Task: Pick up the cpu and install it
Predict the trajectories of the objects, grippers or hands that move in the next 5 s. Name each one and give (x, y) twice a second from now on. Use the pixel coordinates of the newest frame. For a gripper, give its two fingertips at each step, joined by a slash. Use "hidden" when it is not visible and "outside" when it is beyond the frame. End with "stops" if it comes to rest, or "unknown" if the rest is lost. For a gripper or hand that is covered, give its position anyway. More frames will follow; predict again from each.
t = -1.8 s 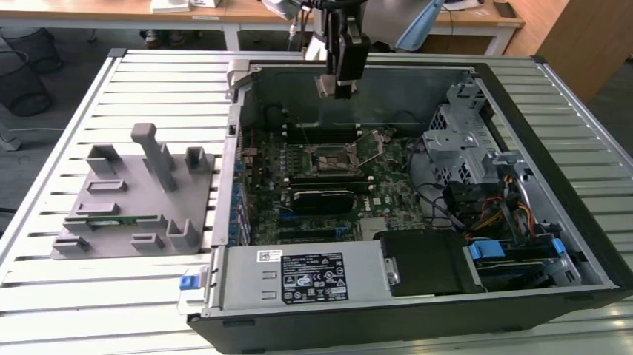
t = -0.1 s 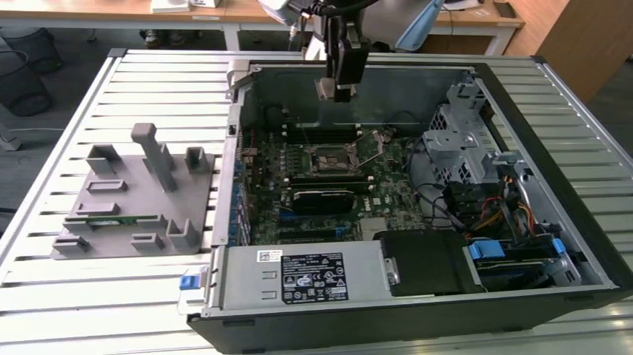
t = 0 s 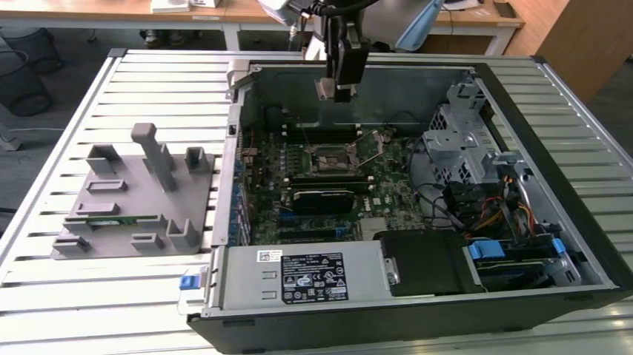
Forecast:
square silver CPU: (335, 88) (335, 88) (335, 89) (335, 90) (335, 92) (334, 94) (334, 96) (333, 99) (333, 101) (334, 103) (335, 106)
gripper: (340, 107)/(334, 87) (340, 107)/(334, 87) (340, 108)/(334, 88) (340, 109)/(334, 89) (340, 109)/(333, 89) (339, 111)/(333, 91) (338, 114)/(332, 94) (337, 116)/(332, 97) (337, 118)/(331, 98) (337, 121)/(331, 101) (338, 123)/(333, 104)

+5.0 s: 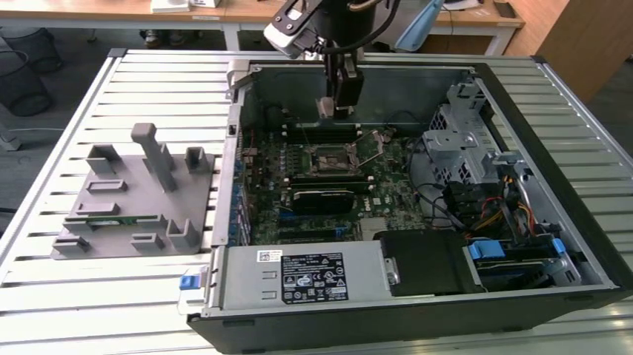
square silver CPU: (335, 106) (336, 107) (336, 109) (336, 111) (335, 114) (334, 117) (334, 121) (334, 124) (334, 127) stops
gripper: (338, 123)/(333, 104) (340, 125)/(334, 106) (339, 126)/(334, 108) (338, 127)/(333, 109) (338, 130)/(333, 112) (337, 133)/(333, 115) (336, 137)/(332, 119) (336, 141)/(332, 123) (335, 143)/(331, 125) stops

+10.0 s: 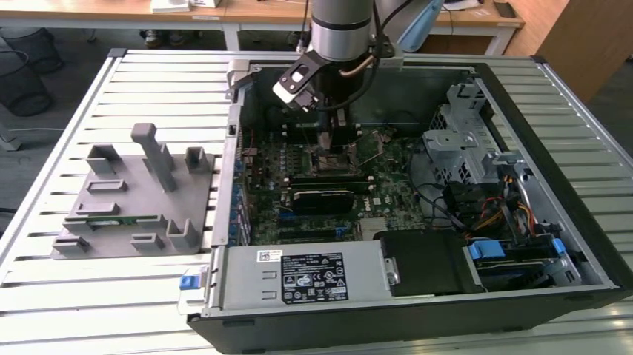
square silver CPU: (333, 140) (333, 142) (333, 144) (333, 146) (333, 147) (333, 149) (333, 150) (333, 151) stops
gripper: (334, 156)/(332, 138) (335, 157)/(332, 139) (335, 159)/(332, 141) (335, 161)/(332, 143) (334, 162)/(331, 145) (334, 164)/(331, 146) (334, 165)/(332, 147) stops

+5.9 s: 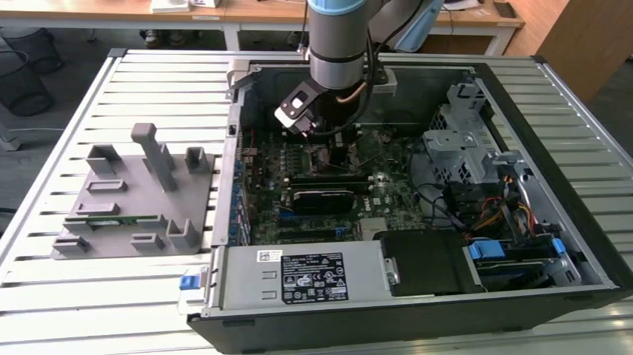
gripper: (333, 171)/(331, 153) (333, 172)/(330, 155) (333, 172)/(331, 155) (333, 172)/(331, 154) (333, 172)/(330, 152) (334, 168)/(331, 149) (333, 163)/(332, 151) (333, 157)/(332, 153) (333, 154)/(333, 154) stops

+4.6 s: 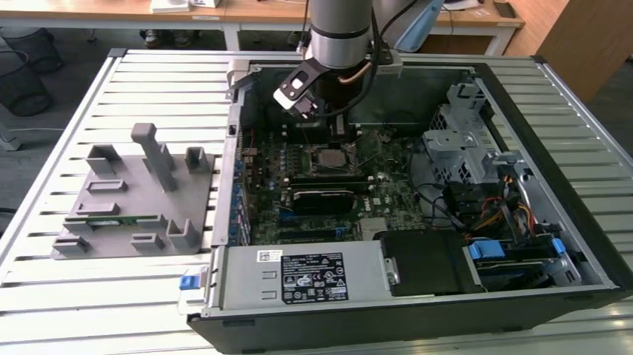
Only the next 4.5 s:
gripper: (333, 151)/(333, 151) (334, 149)/(333, 148) (334, 146)/(334, 145) (334, 142)/(334, 142) (335, 137)/(335, 136) (335, 141)/(335, 140) (336, 143)/(336, 143) (345, 143)/(345, 143) (352, 143)/(352, 143) (355, 143)/(355, 143)

